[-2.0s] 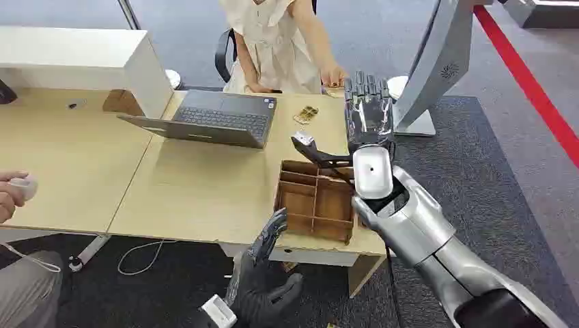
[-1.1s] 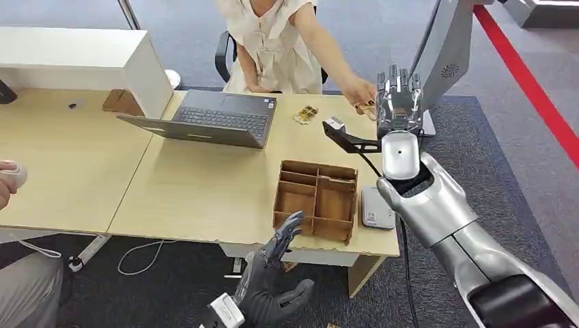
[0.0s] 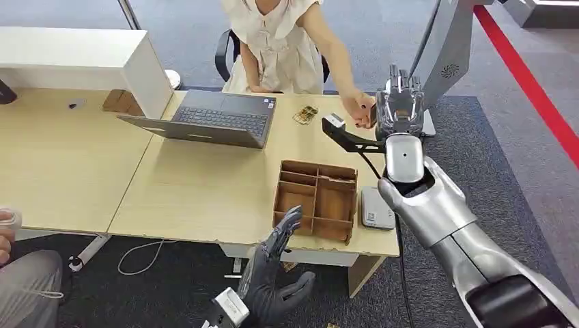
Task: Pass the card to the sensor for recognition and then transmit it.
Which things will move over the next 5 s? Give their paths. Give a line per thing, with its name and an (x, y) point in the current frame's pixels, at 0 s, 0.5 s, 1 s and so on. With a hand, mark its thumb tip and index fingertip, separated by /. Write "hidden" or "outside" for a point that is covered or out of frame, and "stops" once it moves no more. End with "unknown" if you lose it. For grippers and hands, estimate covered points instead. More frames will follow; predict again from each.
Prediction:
gold printed card: (377, 115) (380, 141) (376, 187) (373, 193) (364, 199) (360, 208) (358, 207) (366, 195) (373, 184) (377, 180) (375, 187)
left robot hand: (311, 275)/(299, 207) (299, 266)/(281, 201) (291, 263)/(272, 202) (288, 263)/(268, 201) (284, 262)/(264, 200) (280, 262)/(261, 200) (277, 261)/(256, 201) (275, 260)/(253, 200) (273, 260)/(250, 200) (270, 259)/(247, 199) (268, 258)/(243, 199)
right robot hand: (380, 96)/(394, 66) (385, 127)/(399, 101) (381, 171)/(392, 149) (378, 177)/(389, 157) (369, 183)/(379, 163) (362, 195)/(368, 178) (359, 196)/(365, 178) (366, 185)/(377, 164) (374, 173)/(390, 150) (378, 170)/(396, 145) (377, 177)/(394, 156)
seated person's right hand (as seen): (365, 121)/(375, 114) (302, 97)/(308, 110) (301, 104)/(308, 111) (302, 104)/(309, 111) (304, 104)/(308, 111) (306, 102)/(310, 111) stops
bystander's hand: (12, 216)/(14, 236) (43, 309)/(40, 323) (56, 323)/(54, 327) outside outside outside outside outside outside outside outside

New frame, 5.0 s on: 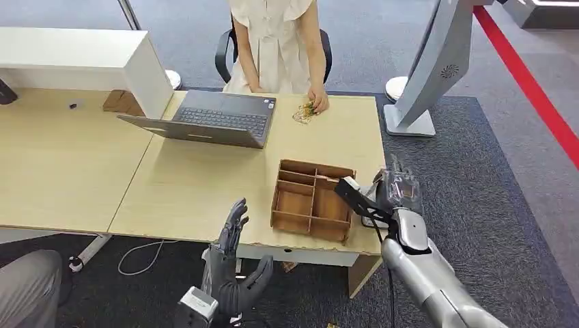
gold printed card: (375, 187) (366, 191) hidden hidden (353, 169) (369, 172) (387, 187) (379, 194) (366, 197) hidden hidden
gold printed card: (336, 181) (336, 181) (335, 181) (334, 181) hidden (323, 177) stops
wooden compartment organizer: (313, 200) (313, 200) (312, 200) (311, 200) (303, 197) stops
left robot hand: (268, 258)/(243, 199) (263, 260)/(237, 202) (256, 261)/(228, 205) (250, 261)/(222, 206) (248, 260)/(219, 206) (248, 260)/(219, 206) (244, 261)/(214, 208) stops
right robot hand: (377, 177)/(394, 156) (370, 179)/(384, 162) (362, 183)/(374, 168) (357, 186)/(369, 169) (354, 164)/(370, 140) (373, 161)/(389, 139) (394, 174)/(409, 154) (384, 180)/(398, 161) (365, 184)/(378, 164) (346, 171)/(361, 146) (337, 109)/(356, 74)
seated person's right hand (as seen): (310, 102)/(315, 111) (310, 102)/(315, 111) (310, 102)/(315, 111) (310, 102)/(315, 111) (310, 102)/(315, 111) (305, 94)/(310, 109) (302, 103)/(309, 111) (301, 105)/(309, 111) (301, 105)/(309, 111) (302, 102)/(310, 110) (306, 90)/(314, 101)

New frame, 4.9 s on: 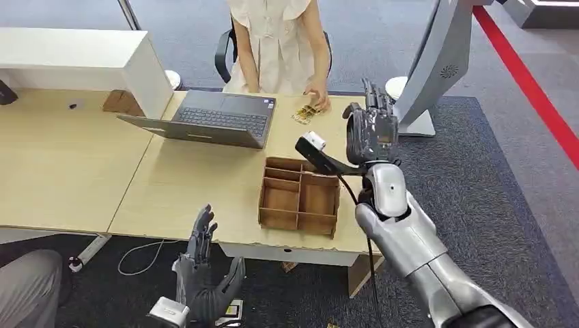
gold printed card: hidden hidden (276, 113) (317, 120) (314, 112) (312, 105) (309, 106) (305, 113) stops
left robot hand: (240, 258)/(209, 206) (251, 255)/(222, 200) (274, 264)/(253, 203) (292, 279)/(279, 214) (295, 275)/(281, 212) (298, 272)/(284, 210) (297, 270)/(283, 210) (294, 270)/(278, 210) (292, 270)/(278, 210) (296, 273)/(284, 212) (301, 276)/(289, 213)
right robot hand: (346, 114)/(365, 81) (304, 91)/(319, 49) (274, 94)/(280, 68) (317, 108)/(325, 85) (343, 111)/(351, 84) (370, 115)/(377, 84) (372, 139)/(380, 100) (357, 178)/(368, 128) (335, 190)/(346, 137) (328, 196)/(339, 145) (325, 199)/(338, 150)
seated person's right hand (as seen): (305, 93)/(313, 106) (312, 74)/(319, 79) (273, 91)/(281, 100) (308, 112)/(318, 117) (308, 107)/(316, 112) (308, 102)/(315, 107) (307, 102)/(313, 108) (305, 106)/(312, 112) (305, 108)/(312, 113) (302, 108)/(310, 115) (300, 109)/(307, 115)
bystander's hand: outside (5, 192)/(4, 208) (24, 173)/(22, 188) (27, 176)/(24, 190) outside outside outside (8, 260)/(5, 275) (18, 253)/(16, 265) (25, 248)/(22, 261) (16, 236)/(19, 248)

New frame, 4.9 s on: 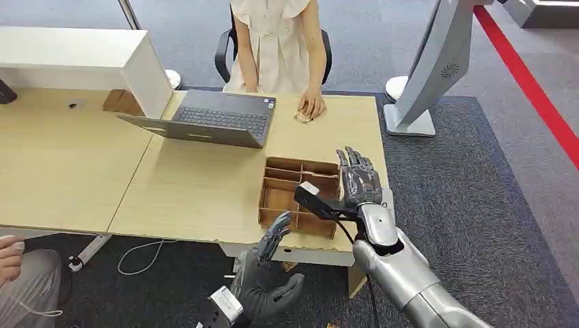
gold printed card: (322, 177) (322, 177) hidden hidden (322, 177) (322, 177) (323, 175) (327, 173) (335, 163) (351, 139) (367, 115)
left robot hand: (300, 275)/(289, 213) (305, 276)/(293, 212) (306, 273)/(295, 211) (307, 273)/(295, 210) (307, 273)/(296, 209) (308, 274)/(296, 210) (309, 275)/(297, 211) (311, 277)/(300, 213) (314, 279)/(304, 215) (318, 285)/(310, 219) (322, 291)/(317, 224)
right robot hand: (326, 199)/(339, 150) (321, 198)/(332, 147) (306, 192)/(314, 141) (310, 189)/(316, 141) (317, 186)/(322, 142) (321, 175)/(326, 143) (324, 160)/(332, 140) (330, 160)/(339, 139) (340, 150)/(352, 127) (356, 124)/(370, 101) (373, 98)/(388, 74)
seated person's right hand (as seen): (300, 109)/(308, 115) (299, 109)/(307, 114) (299, 108)/(307, 114) (299, 107)/(307, 114) (299, 107)/(307, 114) (299, 107)/(307, 114) (299, 107)/(307, 114) (299, 107)/(307, 114) (303, 107)/(310, 114) (321, 106)/(329, 114) (338, 104)/(348, 113)
bystander's hand: (18, 239)/(22, 250) (9, 223)/(8, 239) (16, 228)/(14, 241) (19, 235)/(18, 248) (22, 241)/(21, 254) (23, 242)/(22, 254) (24, 240)/(23, 253) outside outside outside outside

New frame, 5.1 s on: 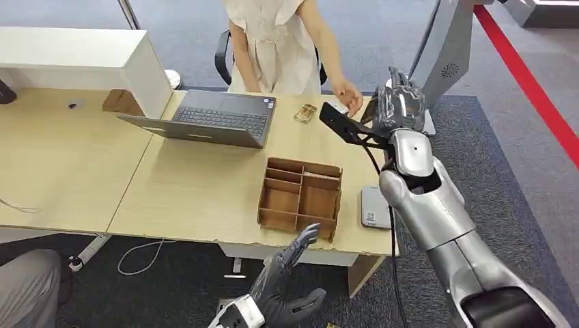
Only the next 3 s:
gold printed card: (370, 111) (361, 105) (358, 111) (357, 110) (356, 109) (351, 100) (316, 92)
left robot hand: (323, 292)/(318, 225) (325, 291)/(319, 225) (324, 289)/(318, 224) (326, 290)/(321, 225) (327, 291)/(324, 227) (327, 289)/(322, 226) (311, 268)/(296, 210)
right robot hand: (376, 93)/(392, 69) (367, 87)/(381, 64) (364, 92)/(377, 72) (363, 93)/(376, 73) (362, 94)/(375, 74) (366, 101)/(375, 65) (352, 117)/(398, 71)
seated person's right hand (as seen): (342, 104)/(352, 113) (337, 105)/(349, 111) (341, 106)/(356, 103) (342, 109)/(356, 104) (344, 112)/(356, 104) (345, 98)/(356, 105) (312, 88)/(317, 94)

